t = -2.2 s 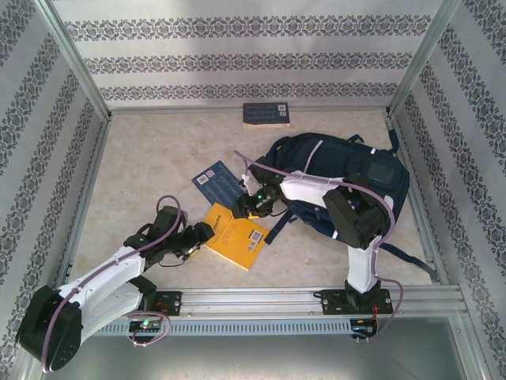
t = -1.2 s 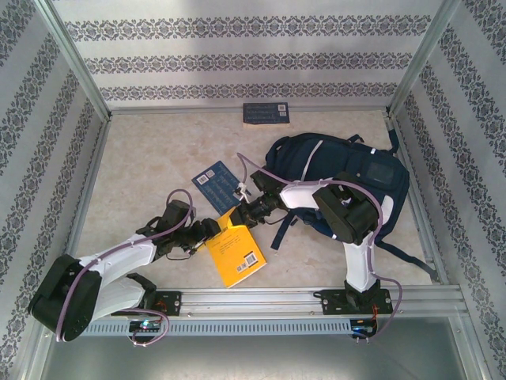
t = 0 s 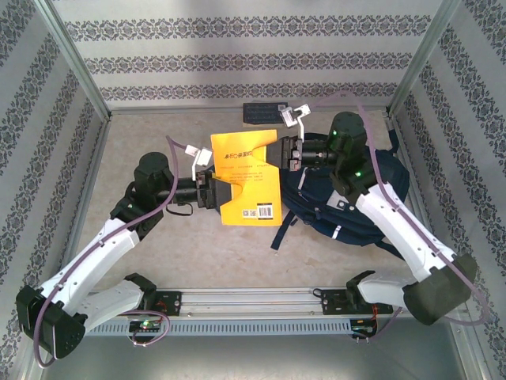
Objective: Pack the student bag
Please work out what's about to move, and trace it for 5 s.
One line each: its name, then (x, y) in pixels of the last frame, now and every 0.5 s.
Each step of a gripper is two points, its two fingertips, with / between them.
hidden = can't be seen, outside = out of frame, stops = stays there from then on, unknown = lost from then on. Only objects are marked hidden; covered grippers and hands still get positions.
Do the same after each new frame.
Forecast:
yellow book: (247, 179) (247, 187) (246, 183) (244, 171) (248, 178) (250, 179) (266, 175) (272, 177) (265, 179) (251, 175) (217, 173)
robot's left gripper: (236, 183)/(242, 189) (238, 186)/(238, 187) (228, 184)/(230, 187) (226, 184)/(229, 188) (233, 187)/(235, 192) (232, 189)/(235, 196) (223, 180)/(240, 210) (238, 184)/(250, 192) (245, 178)/(245, 182) (236, 179)/(236, 180) (196, 179)/(200, 179)
robot's right gripper: (253, 154)/(253, 154) (258, 159)/(258, 159) (275, 165)/(286, 158) (264, 160)/(278, 171) (253, 157)/(263, 176) (256, 177)/(258, 180) (286, 165)/(289, 166) (289, 177)/(290, 175) (288, 178)/(289, 176) (291, 170)/(299, 165) (293, 152)/(309, 156)

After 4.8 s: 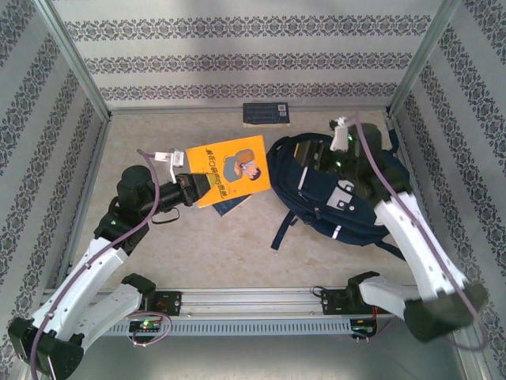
yellow book: (229, 170) (198, 177) (198, 179) (205, 177) (211, 175) (217, 173) (242, 176) (273, 173) hidden hidden hidden
blue paperback book: (221, 188) (221, 188) (221, 188) (215, 194) (209, 201) (203, 207) stops
navy backpack: (338, 188) (338, 188) (338, 188) (323, 186) (309, 183) (294, 181) (296, 177) (285, 177) (290, 179) (294, 181) (309, 183)
robot's left gripper: (212, 176)/(214, 177) (186, 183)/(190, 183) (187, 184)/(191, 184) (187, 185)/(191, 185) (190, 183)/(194, 183) (202, 177)/(205, 177) (228, 179)/(230, 177) (269, 178)/(271, 176) (287, 189)/(301, 182) (251, 173)/(269, 168) (220, 170)/(241, 169)
robot's right gripper: (298, 150)/(315, 153) (300, 149)/(314, 157) (300, 153)/(309, 162) (299, 156)/(299, 157) (295, 135)/(296, 136) (301, 145)/(301, 146) (300, 138)/(300, 139) (291, 137)/(291, 138) (295, 136)/(295, 136) (309, 144)/(310, 145) (327, 141)/(328, 141)

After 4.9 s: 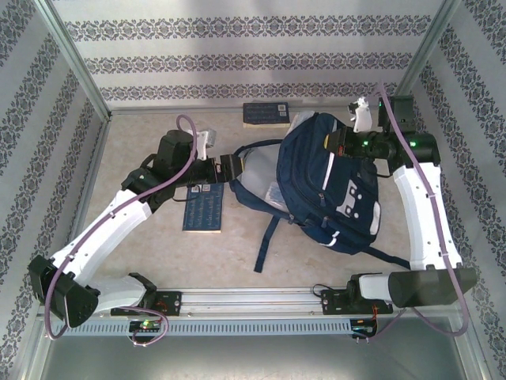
blue paperback book: (203, 207) (203, 207) (203, 207) (203, 207) (203, 207) (200, 206) (198, 205) (199, 201) (203, 191) (210, 184) (212, 180)
navy backpack: (308, 182) (314, 188) (310, 200) stops
robot's left gripper: (222, 167)/(242, 165) (208, 175)/(230, 172) (184, 191)/(208, 182) (174, 219)/(194, 203) (181, 215)/(196, 202) (181, 215)/(191, 207) (181, 215)/(191, 207) (176, 211)/(193, 197) (173, 197)/(196, 185) (200, 186)/(210, 179) (206, 176)/(208, 175)
robot's right gripper: (326, 143)/(327, 143) (319, 155)/(324, 154) (283, 158)/(298, 157) (220, 205)/(233, 206) (218, 201)/(228, 203) (210, 198)/(218, 201) (207, 199)/(211, 200) (210, 200)/(211, 200) (213, 181)/(214, 181) (224, 177)/(224, 178) (230, 176)/(242, 178)

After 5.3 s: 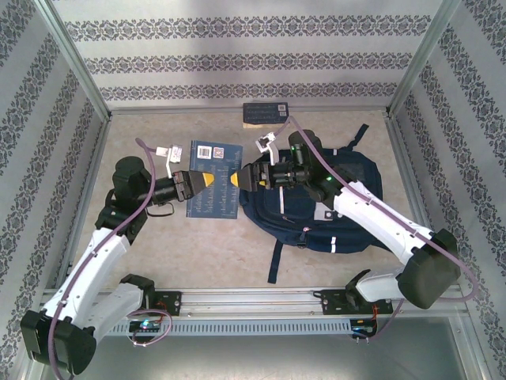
blue paperback book: (214, 180) (224, 175) (234, 170) (240, 167) (238, 168) (232, 171) (215, 171) (207, 173) (207, 175) (213, 175) (221, 172)
navy backpack: (310, 200) (310, 200) (310, 200) (310, 200) (310, 200) (310, 200) (310, 200) (310, 200) (310, 200) (305, 197) (297, 192)
robot's left gripper: (212, 177)/(213, 177) (221, 175)/(222, 175) (218, 181)/(221, 173) (226, 181)/(228, 174) (221, 174)/(222, 171) (223, 176)/(223, 175) (197, 169)/(199, 168) (195, 178)/(197, 178) (197, 177)/(199, 177) (202, 178)/(204, 178) (210, 173)/(212, 172)
robot's right gripper: (232, 179)/(244, 177) (231, 168)/(232, 169) (253, 167)/(254, 168) (251, 162)/(252, 163) (252, 166)/(253, 167) (249, 168)/(250, 169) (263, 160)/(277, 165) (276, 169)/(285, 172) (271, 178)/(278, 180) (276, 172)/(276, 173) (288, 155)/(289, 156)

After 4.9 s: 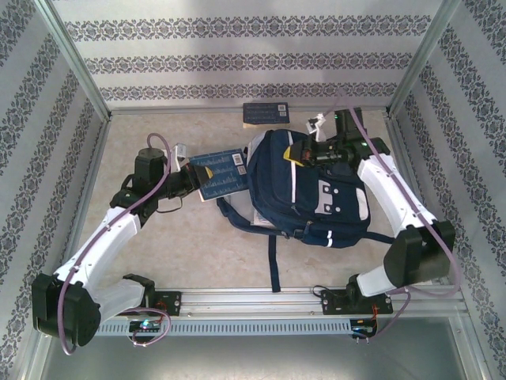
blue paperback book: (221, 174) (240, 179) hidden hidden hidden hidden hidden hidden hidden hidden hidden
navy backpack: (297, 192) (296, 189) (293, 186) (294, 190) (298, 198) (303, 206) (309, 209) stops
robot's left gripper: (210, 175)/(211, 174) (230, 177)/(231, 176) (266, 185)/(268, 184) (290, 185)/(301, 178) (248, 170)/(261, 162) (203, 178)/(221, 175) (175, 197)/(195, 195) (201, 167)/(222, 160) (217, 139)/(233, 129) (232, 144)/(245, 134) (235, 143)/(248, 133)
robot's right gripper: (285, 156)/(286, 157) (289, 151)/(289, 152) (290, 146)/(290, 146) (296, 140)/(296, 141) (301, 153)/(302, 153) (286, 185)/(287, 185) (286, 185)/(297, 188) (296, 146)/(311, 150) (286, 116)/(295, 124) (283, 103)/(287, 110) (282, 113)/(284, 117)

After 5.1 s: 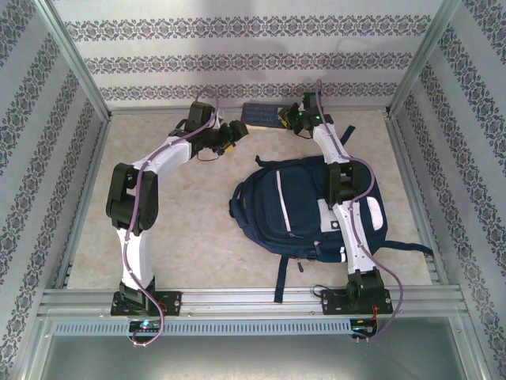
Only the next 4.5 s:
dark navy paperback book: (265, 116) (260, 129) (257, 137) (256, 137) (245, 139) (226, 144) (225, 146) (227, 146) (230, 146) (233, 146)
robot's left gripper: (234, 144)/(247, 134) (220, 150)/(233, 139) (214, 149)/(227, 138) (214, 150)/(227, 139) (208, 154)/(221, 143) (199, 160)/(211, 150) (200, 143)/(213, 136) (209, 142)/(220, 136) (211, 143)/(222, 138) (215, 144)/(225, 138)
robot's right gripper: (280, 116)/(282, 120) (258, 142)/(262, 144) (268, 113)/(275, 118) (271, 120)/(278, 125) (252, 128)/(259, 132) (228, 145)/(235, 148) (231, 146)/(237, 149) (238, 142)/(244, 146) (242, 139)/(247, 143) (242, 137)/(248, 141)

